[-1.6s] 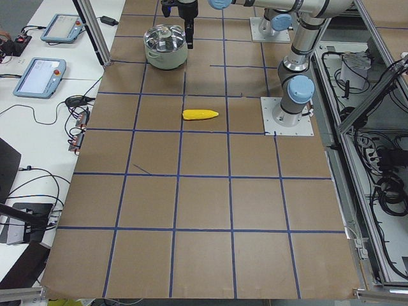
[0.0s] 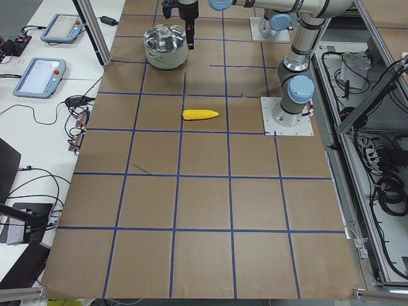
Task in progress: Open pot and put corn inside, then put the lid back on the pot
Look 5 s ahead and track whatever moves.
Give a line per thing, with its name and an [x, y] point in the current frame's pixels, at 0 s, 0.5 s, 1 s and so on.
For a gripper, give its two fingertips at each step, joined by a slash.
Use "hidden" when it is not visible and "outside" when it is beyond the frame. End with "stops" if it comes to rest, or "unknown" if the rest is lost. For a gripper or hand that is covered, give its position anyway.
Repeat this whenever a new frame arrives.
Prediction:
robot's left gripper: [191, 50]/[192, 37] [191, 50]/[192, 37] [191, 50]/[192, 37] [191, 50]/[192, 37] [192, 50]/[192, 37] [191, 50]/[192, 37] [191, 50]/[192, 37] [191, 50]/[192, 37] [192, 50]/[192, 37] [192, 49]/[193, 36] [193, 62]/[193, 48]
robot's right gripper: outside outside outside outside [174, 8]/outside [165, 27]/[165, 17] [165, 35]/[165, 25] [165, 37]/[164, 28] [164, 36]/[164, 30] [163, 32]/[163, 27] [162, 7]/[162, 2]

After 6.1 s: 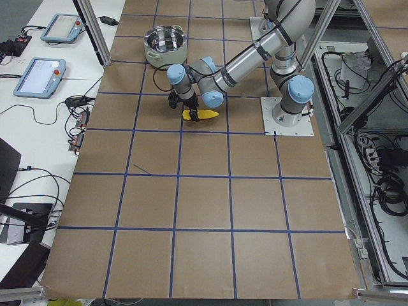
yellow corn cob: [200, 115] [192, 99] [184, 82] [177, 66] [170, 41] [167, 37] [165, 42] [164, 46] stops
robot's left gripper: [198, 119]/[197, 106] [198, 119]/[198, 112] [192, 112]/[192, 106] [179, 81]/[179, 75] [168, 44]/[168, 40] [165, 39]/[165, 35] [163, 43]/[163, 34] [162, 47]/[162, 35] [175, 65]/[177, 52] [197, 60]/[197, 48] [192, 50]/[194, 38]
robot's right gripper: outside outside outside outside outside outside outside outside outside [159, 17]/[159, 12] [156, 23]/[156, 18]

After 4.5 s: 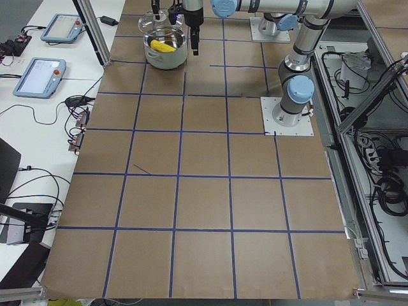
glass pot lid: [159, 23] [160, 27] [160, 32] [160, 33] [161, 34] [162, 34] stops
robot's left gripper: [197, 59]/[197, 46] [192, 50]/[194, 37] stops
robot's right gripper: [159, 18]/[159, 13] [156, 24]/[156, 18] [157, 29]/[158, 24] [158, 30]/[159, 25] [159, 32]/[160, 26] [160, 32]/[160, 26] [161, 32]/[161, 27] stops

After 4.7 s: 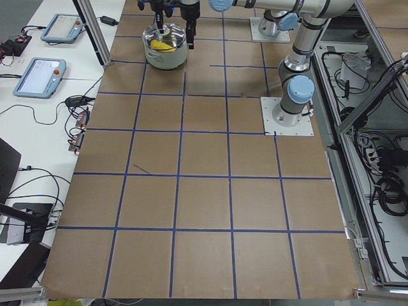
robot's right gripper: [163, 34]/[163, 28] [163, 33]/[163, 28] [164, 34]/[164, 29] [164, 34]/[164, 29] [164, 35]/[164, 29] [164, 35]/[164, 29] [159, 32]/[160, 22] [152, 15]/[153, 6] outside outside outside

